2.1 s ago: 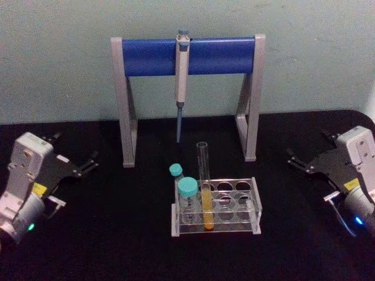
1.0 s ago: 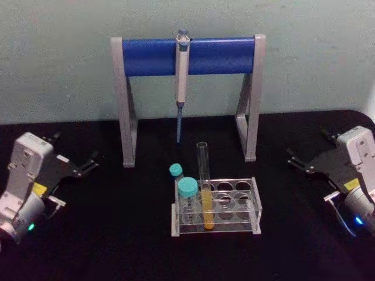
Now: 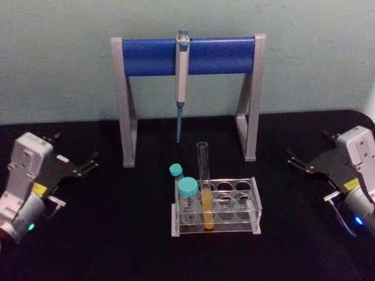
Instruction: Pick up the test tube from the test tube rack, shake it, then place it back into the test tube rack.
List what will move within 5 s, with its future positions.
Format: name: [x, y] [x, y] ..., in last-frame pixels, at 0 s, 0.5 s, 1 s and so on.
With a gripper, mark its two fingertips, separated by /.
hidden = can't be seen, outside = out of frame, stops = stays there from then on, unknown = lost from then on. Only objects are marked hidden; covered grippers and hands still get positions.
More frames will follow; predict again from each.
robot's right gripper: [291, 150]/[324, 132] [291, 150]/[324, 132] [291, 150]/[324, 132] [289, 158]/[323, 138] [262, 179]/[293, 158] [233, 188]/[261, 165] [209, 184]/[234, 161] [195, 177]/[220, 154] [192, 177]/[217, 154] [193, 176]/[216, 155] [198, 170]/[210, 159]

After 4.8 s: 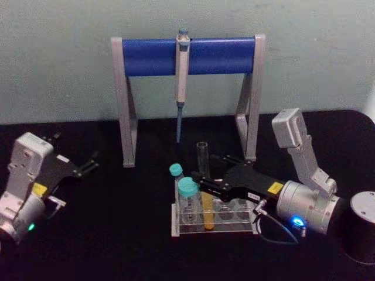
glass test tube with orange liquid: [206, 186] [206, 185] [207, 183] [207, 180] [206, 180] [210, 171] [217, 145] [224, 130] [228, 122] [223, 126] [217, 130]
robot's right gripper: [196, 172]/[212, 157] [202, 167]/[208, 162] [202, 168]/[208, 162] [204, 160]/[210, 154] [202, 163]/[208, 157] [207, 158]/[213, 152] [215, 131]/[222, 125] [221, 108]/[228, 102] [236, 107]/[243, 101] [232, 131]/[239, 125] [217, 114]/[224, 109]

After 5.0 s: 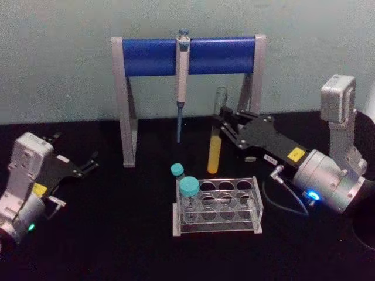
glass test tube with orange liquid: [217, 130] [236, 131] [246, 132] [228, 131] [225, 126] [241, 129] [232, 136] [223, 129] [229, 121] [229, 123] [223, 148]
robot's right gripper: [217, 114]/[224, 109] [230, 108]/[238, 103] [248, 124]/[255, 119] [220, 124]/[227, 118] [224, 108]/[231, 103] [245, 108]/[252, 103] [232, 130]/[239, 124] [222, 111]/[229, 105] [229, 106]/[237, 101] [229, 108]/[236, 102] [223, 133]/[229, 126]

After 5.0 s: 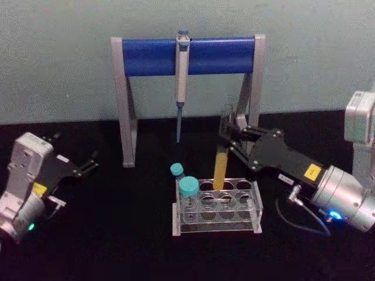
glass test tube with orange liquid: [223, 148] [219, 155] [214, 163] [214, 167] [212, 172] [210, 181] [210, 186] [210, 188] [209, 187] [208, 186] [207, 185]
robot's right gripper: [223, 133]/[229, 126] [218, 146]/[224, 139] [214, 149]/[220, 142] [214, 151]/[219, 145] [211, 158]/[216, 152] [209, 166]/[215, 160] [209, 173]/[214, 166] [208, 174]/[214, 168] [207, 175]/[215, 166] [200, 182]/[220, 160] [199, 183]/[223, 157]

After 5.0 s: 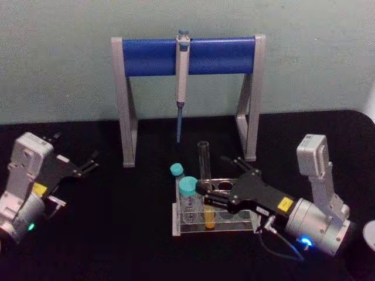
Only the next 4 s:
robot's right gripper: [199, 183]/[223, 157] [213, 144]/[240, 116] [254, 113]/[290, 92] [278, 132]/[317, 119] [275, 172]/[310, 162] [271, 184]/[305, 173] stops

